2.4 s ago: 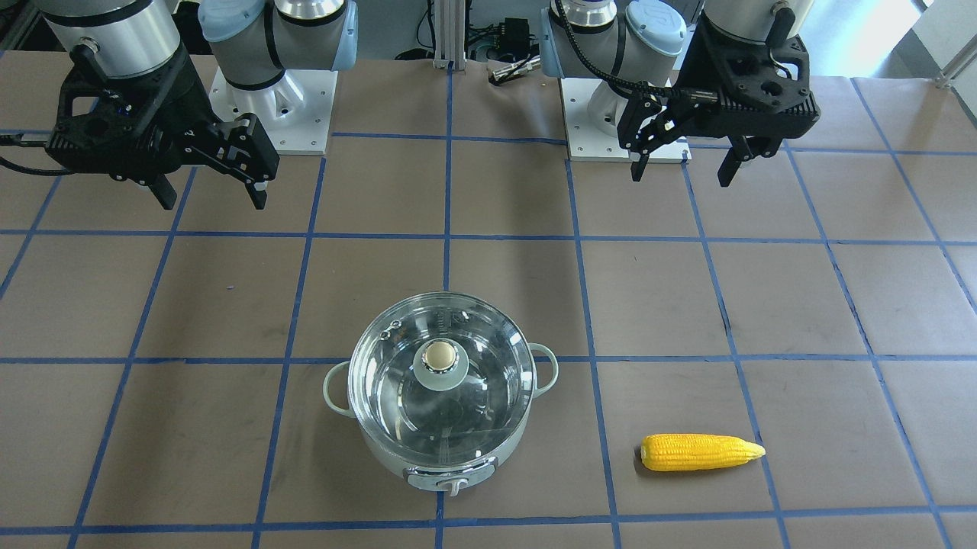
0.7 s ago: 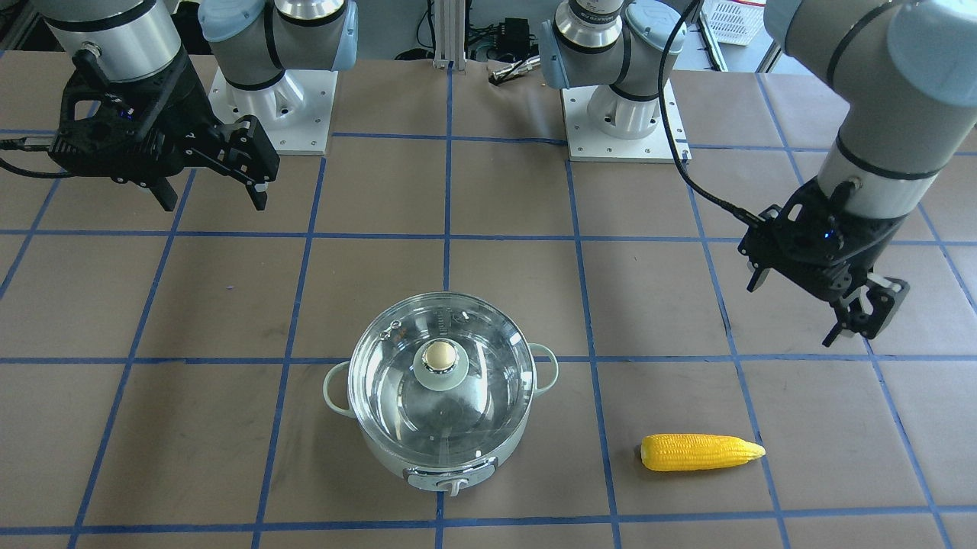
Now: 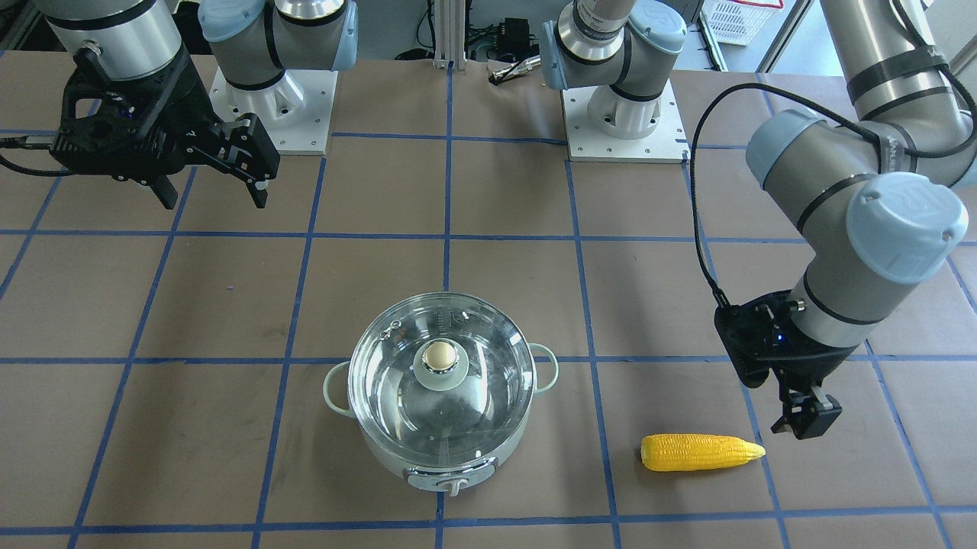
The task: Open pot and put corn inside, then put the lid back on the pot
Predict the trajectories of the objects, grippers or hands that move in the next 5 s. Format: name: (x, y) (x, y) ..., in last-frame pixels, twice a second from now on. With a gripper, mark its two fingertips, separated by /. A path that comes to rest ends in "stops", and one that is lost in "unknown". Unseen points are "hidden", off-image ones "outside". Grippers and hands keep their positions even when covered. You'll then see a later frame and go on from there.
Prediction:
glass pot lid: (441, 375) (441, 375) (441, 375) (441, 375) (441, 375) (441, 375) (441, 375) (410, 351) (354, 307) (297, 263) (265, 239)
yellow corn cob: (701, 451) (701, 451) (701, 451) (708, 450) (718, 447) (729, 444) (754, 406) (736, 382) (684, 369) (633, 356) (574, 358)
robot's left gripper: (777, 426)/(745, 364) (758, 457)/(736, 396) (723, 471)/(706, 412) (715, 472)/(699, 414) (710, 469)/(699, 426) (741, 458)/(733, 431) (770, 418)/(761, 394) (776, 386)/(768, 361) (763, 367)/(755, 342) (679, 362)/(670, 338) (559, 372)/(551, 347)
robot's right gripper: (259, 205)/(175, 204) (261, 240)/(177, 236) (347, 322)/(267, 312) (448, 364)/(376, 353) (475, 376)/(404, 369) (469, 380)/(401, 375) (462, 380)/(413, 377) (458, 379)/(422, 377) (429, 338)/(389, 336) (327, 256)/(283, 255) (255, 222)/(209, 222)

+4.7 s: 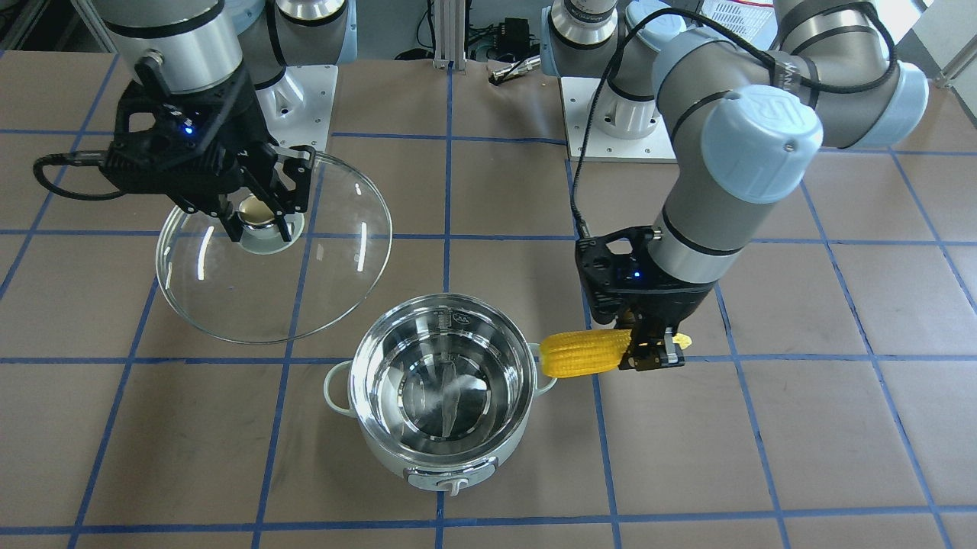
glass pot lid: (273, 244) (259, 235) (245, 226) (238, 221) (238, 221) (238, 221) (240, 220) (247, 224) (326, 276) (405, 327) (441, 356)
yellow corn cob: (611, 351) (546, 364) (481, 377) (446, 386) (438, 391) stops
robot's left gripper: (626, 365)/(617, 340) (519, 379)/(512, 355) (469, 389)/(464, 366) (462, 395)/(455, 372) (465, 399)/(455, 366) (473, 385)/(454, 334) (508, 345)/(471, 297) (679, 313)/(613, 280) (735, 242)/(660, 236) (728, 206)/(658, 215) (700, 206)/(630, 212)
robot's right gripper: (287, 238)/(241, 238) (251, 217)/(205, 218) (250, 214)/(204, 214) (250, 213)/(204, 214) (250, 213)/(204, 214) (250, 213)/(204, 214) (252, 212)/(206, 213) (255, 214)/(210, 215) (310, 264)/(265, 265) (435, 336)/(395, 336) (460, 362)/(423, 361)

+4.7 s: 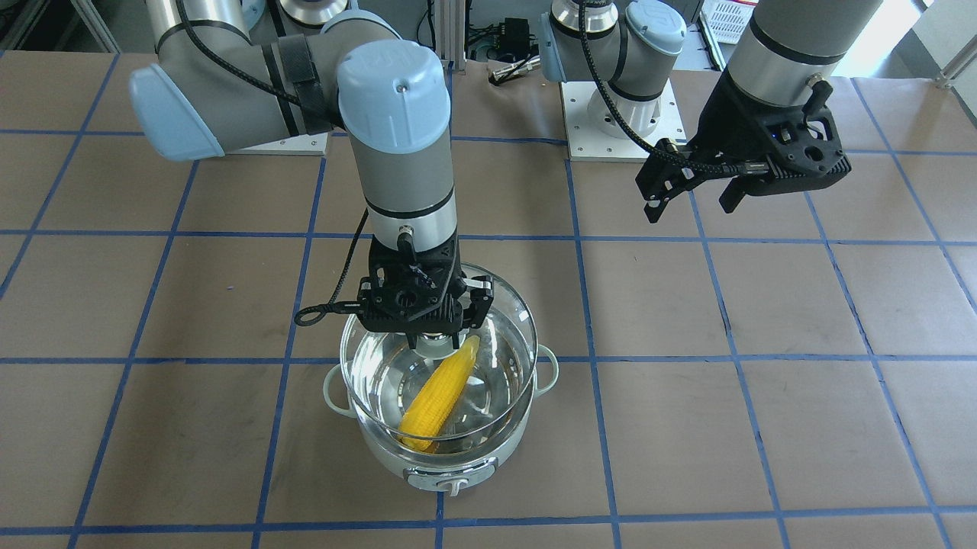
glass pot lid: (438, 349) (443, 361) (447, 372) stops
robot's left gripper: (719, 209)/(651, 218) (692, 202)/(622, 207) (690, 202)/(618, 202) (690, 210)/(618, 209) (692, 212)/(619, 211) (689, 218)/(617, 216) (690, 214)/(618, 212) stops
robot's right gripper: (452, 347)/(414, 347) (464, 373)/(426, 371) (462, 375)/(425, 373) (459, 370)/(423, 370) (461, 377)/(425, 377) (458, 378)/(422, 379) (457, 378)/(421, 379) (457, 379)/(421, 381) (470, 370)/(400, 373) (406, 305)/(327, 304) (293, 217)/(212, 215)

